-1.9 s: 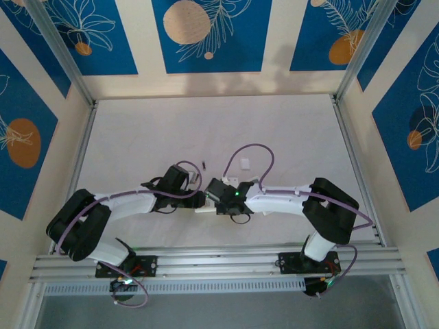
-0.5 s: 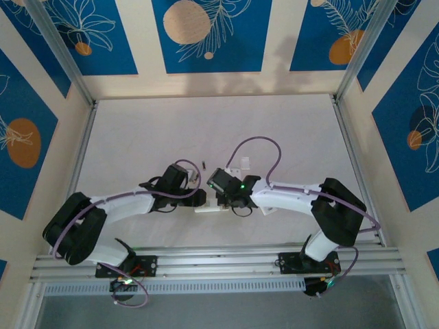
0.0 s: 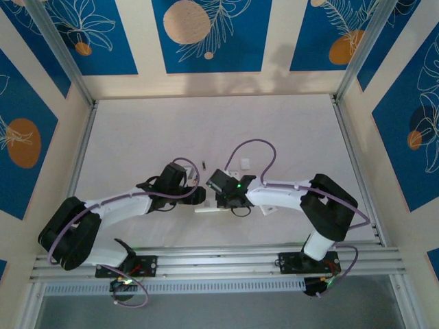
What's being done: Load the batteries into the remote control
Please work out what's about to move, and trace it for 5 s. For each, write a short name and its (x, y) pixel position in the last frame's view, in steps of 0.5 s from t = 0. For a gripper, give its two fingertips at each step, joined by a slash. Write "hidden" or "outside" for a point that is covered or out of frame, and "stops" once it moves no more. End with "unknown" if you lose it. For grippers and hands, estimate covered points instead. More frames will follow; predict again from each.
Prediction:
white battery cover: (245, 164) (245, 164) (245, 164) (245, 164) (244, 133) (234, 142) (230, 147) hidden hidden hidden (233, 180)
robot's left gripper: (190, 194)/(204, 195) (186, 181)/(204, 185) (183, 182)/(202, 187) (182, 182)/(201, 187) (207, 150)/(222, 173) (230, 129)/(239, 156) (235, 142)/(238, 156) (232, 145)/(236, 156) (231, 174)/(234, 185) (209, 147)/(225, 165) (184, 166)/(200, 167)
robot's right gripper: (225, 198)/(228, 198) (239, 151)/(254, 149) (236, 163)/(247, 161) (240, 164)/(241, 164) (242, 134)/(242, 134) (231, 146)/(231, 146) (229, 147)/(231, 147) (265, 142)/(275, 146) (272, 147)/(282, 152) (249, 161)/(265, 148) (231, 188)/(235, 170)

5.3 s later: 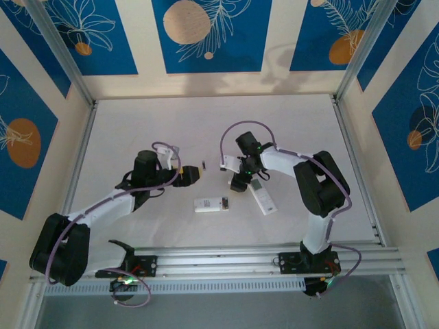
white battery cover: (233, 180) (231, 180) (229, 188) (225, 204) (224, 204) (224, 204) (225, 205) (225, 205) (224, 205) hidden hidden
robot's left gripper: (186, 170)/(201, 171) (185, 175)/(200, 177) (181, 173)/(197, 176) (180, 173)/(196, 175) (180, 174)/(196, 176) (181, 178)/(197, 179) (186, 197)/(200, 197) (191, 204)/(204, 205) (195, 204)/(202, 204) (191, 196)/(204, 194) (170, 179)/(186, 176)
robot's right gripper: (233, 186)/(237, 170) (234, 183)/(236, 173) (233, 193)/(233, 181) (231, 209)/(230, 197) (229, 211)/(229, 197) (226, 200)/(230, 184) (226, 196)/(235, 196) (225, 204)/(233, 204) (223, 205)/(229, 204) (217, 200)/(233, 195) (220, 217)/(226, 195)

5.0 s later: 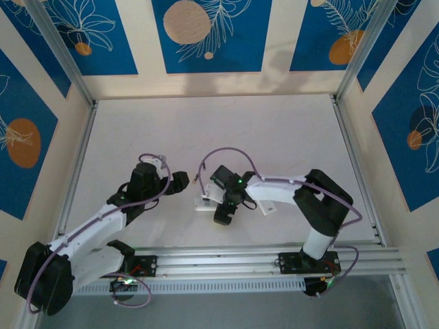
shorter white remote control: (211, 204) (209, 201) (194, 191) (185, 184) hidden hidden (160, 145) (160, 145) hidden (160, 145) hidden
longer white remote control: (261, 196) (261, 196) (261, 196) (261, 196) (261, 196) (261, 196) (261, 196) (258, 195) (236, 185) (214, 178) (201, 177)
robot's left gripper: (169, 179)/(186, 176) (169, 187)/(184, 180) (183, 185)/(189, 180) (175, 171)/(178, 170) (150, 144)/(153, 145) (157, 141)/(164, 144) (167, 123)/(185, 124) (173, 154)/(189, 151) (201, 165)/(212, 157) (214, 165)/(217, 163) (189, 165)/(192, 162)
robot's right gripper: (220, 217)/(226, 195) (215, 205)/(219, 194) (192, 189)/(200, 184) (185, 185)/(200, 180) (216, 169)/(234, 168) (244, 169)/(263, 173) (258, 181)/(281, 187) (257, 203)/(275, 204) (228, 188)/(239, 189) (212, 186)/(221, 186) (205, 194)/(217, 178)

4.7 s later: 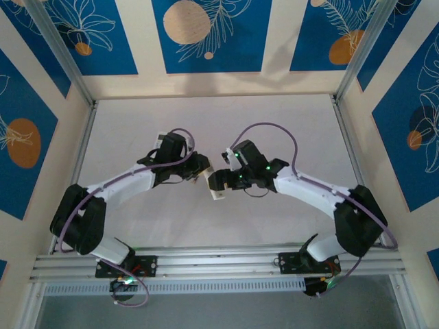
longer white remote control: (211, 178) (194, 177) (199, 161) (205, 142) (205, 131) (202, 130) (202, 136) (202, 139) (201, 137) stops
white battery cover: hidden hidden hidden (218, 148) (215, 146) (212, 147) (209, 153) (209, 156) (209, 154) stops
robot's left gripper: (208, 167)/(211, 165) (185, 165)/(188, 162) (182, 163)/(186, 159) (180, 136)/(191, 128) (203, 124)/(207, 121) (204, 124)/(205, 123) (206, 131)/(208, 131) (203, 132)/(206, 132) (200, 130)/(203, 130) (198, 129)/(201, 129) (196, 129)/(199, 128)
robot's right gripper: (210, 185)/(225, 183) (205, 190)/(212, 178) (201, 180)/(203, 176) (221, 147)/(224, 146) (214, 142)/(215, 142) (213, 144)/(215, 146) (217, 150)/(221, 154) (213, 149)/(218, 154) (212, 155)/(217, 162) (210, 152)/(214, 158) (211, 149)/(212, 151)

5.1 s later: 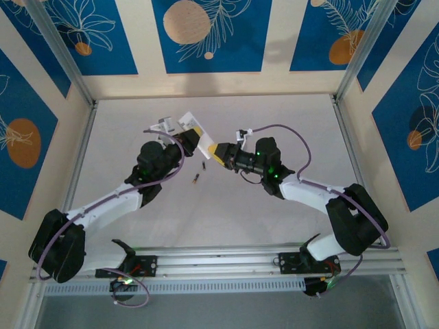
longer white remote control: (198, 136) (199, 137) (197, 135) (198, 134) (195, 132) (195, 136) (198, 140) (204, 143) (208, 144) (211, 151) (217, 169)
white battery cover: (209, 151) (209, 153) (209, 150) (210, 148) (209, 146) (211, 153) (213, 160) (213, 152) (214, 149) (216, 149) hidden
robot's left gripper: (196, 129)/(198, 128) (194, 130)/(197, 129) (196, 129)/(198, 128) (195, 127)/(197, 126) (192, 127)/(193, 125) (195, 133)/(197, 131) (186, 129)/(188, 128) (188, 132)/(190, 130) (210, 140)/(212, 140) (207, 139)/(210, 138) (162, 139)/(185, 140)
robot's right gripper: (211, 149)/(212, 152) (225, 167)/(225, 167) (220, 150)/(225, 157) (210, 143)/(212, 147) (208, 142)/(209, 144) (215, 152)/(215, 154) (224, 166)/(225, 168) (230, 172)/(238, 174) (215, 162)/(229, 144) (210, 154)/(217, 144) (225, 192)/(225, 181)

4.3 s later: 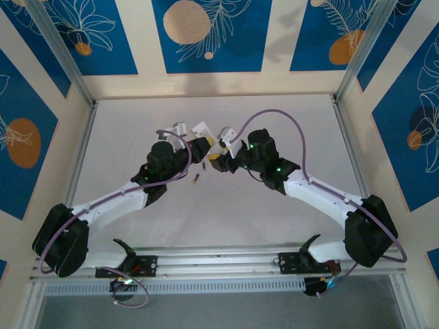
longer white remote control: (209, 145) (214, 162) (220, 179) (225, 196) stops
small dark battery: (204, 165) (204, 165) (204, 165) (204, 165) hidden hidden hidden hidden hidden (240, 197) (241, 197)
robot's left gripper: (209, 140)/(211, 139) (176, 136)/(194, 135) (161, 153)/(184, 156) (158, 157)/(183, 159) (159, 163)/(183, 164) (160, 164)/(184, 164) (170, 166)/(192, 170) (190, 172)/(208, 178) (191, 169)/(209, 175) (192, 168)/(210, 174) (203, 180)/(218, 184)
robot's right gripper: (210, 156)/(218, 145) (223, 170)/(227, 159) (232, 203)/(230, 191) (210, 169)/(219, 158) (203, 168)/(214, 167) (201, 166)/(205, 165) (219, 168)/(220, 168) (242, 187)/(243, 188) (241, 193)/(243, 193) stops

